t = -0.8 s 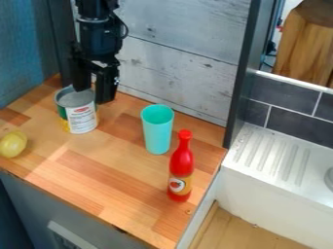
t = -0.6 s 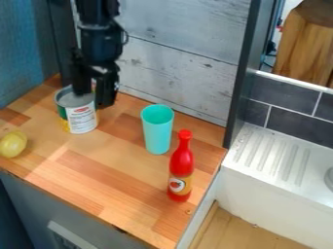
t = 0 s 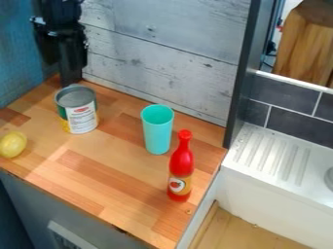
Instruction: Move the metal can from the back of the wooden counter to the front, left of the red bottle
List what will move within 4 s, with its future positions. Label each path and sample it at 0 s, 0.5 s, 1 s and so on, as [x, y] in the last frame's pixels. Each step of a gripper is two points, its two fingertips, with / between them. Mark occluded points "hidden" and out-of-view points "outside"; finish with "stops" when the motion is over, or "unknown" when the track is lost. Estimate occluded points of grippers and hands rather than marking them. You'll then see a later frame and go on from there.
metal can with green, yellow and white label: [77, 109] [77, 109] [77, 109] [81, 112] [86, 121] [102, 146] [97, 159] [92, 162] [89, 163]
black robot gripper: [50, 63]/[74, 70] [46, 75]/[75, 80] [48, 76]/[79, 78] [60, 95]/[93, 94] [71, 112]/[107, 110] [85, 129]/[122, 126] [78, 135]/[116, 134] [43, 90]/[76, 97] [22, 63]/[52, 74]

